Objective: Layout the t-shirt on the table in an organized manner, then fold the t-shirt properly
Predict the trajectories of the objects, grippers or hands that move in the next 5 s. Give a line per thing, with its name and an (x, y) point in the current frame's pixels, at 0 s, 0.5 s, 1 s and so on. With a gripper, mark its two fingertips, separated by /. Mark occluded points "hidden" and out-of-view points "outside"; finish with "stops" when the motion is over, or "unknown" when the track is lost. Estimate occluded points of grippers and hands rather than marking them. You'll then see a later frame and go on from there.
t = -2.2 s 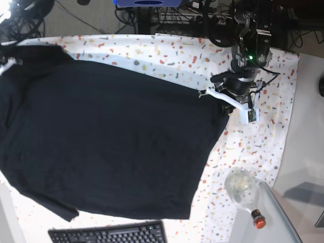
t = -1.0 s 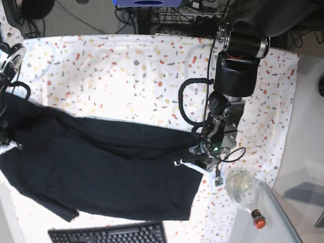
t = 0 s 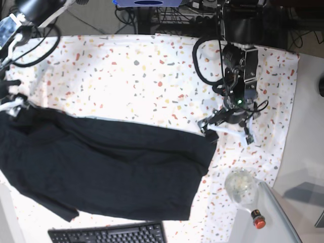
black t-shirt: (100, 164) (100, 164) (100, 164) (111, 157) (119, 148) (125, 136) (130, 123) (130, 118) (129, 115) (128, 112) (127, 112)
robot's left gripper: (235, 132)/(208, 146) (219, 138)/(195, 150) (207, 141)/(206, 142) (216, 136)/(215, 137) (236, 113)/(235, 114) (247, 97)/(246, 97) (254, 70)/(253, 70) (253, 65)/(252, 65) (279, 61)/(258, 74) (285, 88)/(282, 91) (279, 79)/(279, 79)
robot's right gripper: (10, 126)/outside (10, 102)/(4, 87) (7, 107)/(6, 92) (6, 107)/(6, 107) outside (3, 107)/(3, 106) (9, 86)/(9, 85) (7, 74)/(7, 73) outside (12, 155)/(1, 148) (24, 139)/(9, 133)

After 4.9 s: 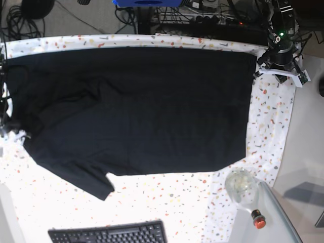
black t-shirt: (128, 112) (123, 112) (131, 112) (139, 111) (139, 111) (139, 111) (139, 111) (136, 112) (134, 112) (134, 112) (130, 110)
robot's left gripper: (280, 80)/(280, 80) (279, 78)/(279, 78) (279, 80)/(279, 80) (281, 81)/(281, 81) (281, 78)/(281, 78) (281, 78)/(281, 78) (281, 77)/(281, 77) (284, 92)/(284, 92) (270, 133)/(250, 148) (242, 144)/(221, 153) (238, 154)/(237, 155)
robot's right gripper: (21, 146)/(6, 139) (17, 137)/(17, 137) (25, 146)/(25, 145) (56, 105)/(50, 102) (34, 151)/(22, 143) (48, 143)/(38, 136) (53, 140)/(52, 140) (40, 154)/(39, 153) (39, 157)/(38, 156) (39, 156)/(38, 156) (39, 152)/(38, 152)

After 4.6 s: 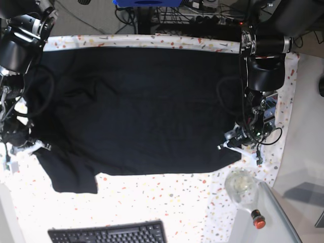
black t-shirt: (134, 112) (129, 109) (124, 106) (123, 105) (126, 104) (126, 104) (126, 104) (127, 105) (128, 109) (128, 112) (127, 110)
robot's left gripper: (241, 143)/(228, 149) (238, 154)/(238, 154) (242, 118)/(242, 118) (237, 96)/(234, 95) (273, 109)/(243, 111) (260, 105)/(238, 113) (253, 118)/(233, 128) (232, 130)/(231, 130) (238, 169)/(237, 169) (237, 171)/(237, 172) (234, 159)/(233, 159)
robot's right gripper: (39, 155)/(39, 155) (39, 152)/(38, 152) (39, 153)/(38, 153) (39, 153)/(38, 153) (39, 153)/(38, 153) (40, 153)/(39, 153) (40, 154)/(39, 153) (48, 155)/(47, 155) (34, 174)/(33, 174) (31, 169)/(30, 169) (30, 161)/(29, 161)

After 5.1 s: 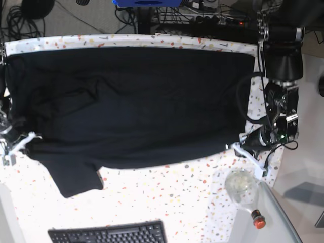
black t-shirt: (127, 109) (124, 97) (124, 87) (124, 83) stops
robot's left gripper: (236, 155)/(236, 155) (241, 132)/(240, 132) (251, 109)/(251, 109) (251, 101)/(251, 101) (246, 93)/(245, 92) (266, 99)/(241, 97) (242, 94)/(242, 94) (239, 98)/(239, 98) (269, 92)/(268, 92) (291, 75)/(291, 75) (290, 73)/(290, 73)
robot's right gripper: (29, 157)/(28, 157) (23, 151)/(23, 151) (22, 127)/(21, 127) (25, 107)/(25, 107) (28, 104)/(27, 104) (18, 109)/(7, 106) (16, 117)/(16, 117) (8, 112)/(8, 112) (62, 162)/(47, 160) (69, 152)/(55, 151) (54, 148)/(52, 148)

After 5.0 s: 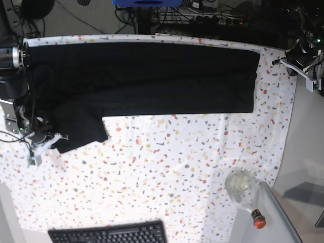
robot's left gripper: (290, 73)/(290, 73) (290, 74)/(290, 74) (285, 75)/(285, 75) (286, 75)/(286, 75) (284, 71)/(284, 71) (284, 79)/(284, 79) (273, 85)/(273, 85) (274, 87)/(274, 87) (272, 86)/(272, 86) (272, 84)/(272, 84) (271, 83)/(271, 83)
robot's right gripper: (54, 148)/(52, 148) (62, 155)/(62, 155) (57, 157)/(47, 155) (63, 149)/(59, 149) (62, 144)/(61, 144) (65, 108)/(64, 108) (73, 86)/(73, 86) (81, 83)/(68, 85) (84, 115)/(84, 115) (118, 89)/(118, 89) (113, 109)/(113, 109)

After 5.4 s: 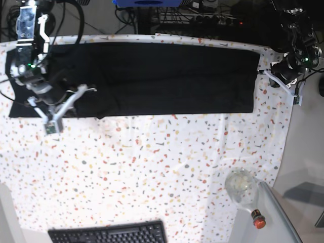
black t-shirt: (130, 80) (130, 80) (130, 80) (130, 80) (131, 81) (141, 85) (146, 84) (139, 84) (136, 84) stops
robot's left gripper: (272, 84)/(272, 84) (241, 81)/(241, 81) (270, 97)/(270, 97) (277, 88)/(255, 92) (255, 86)/(233, 84) (262, 97)/(260, 97) (239, 98)/(237, 97) (181, 92)/(179, 91) (176, 90)/(174, 89) (180, 93)/(169, 86) (163, 94)/(143, 78)
robot's right gripper: (82, 118)/(82, 118) (30, 93)/(30, 93) (22, 112)/(21, 112) (27, 109)/(27, 109) (29, 107)/(29, 107) (29, 107)/(29, 107) (28, 107)/(28, 107) (28, 108)/(28, 108) stops

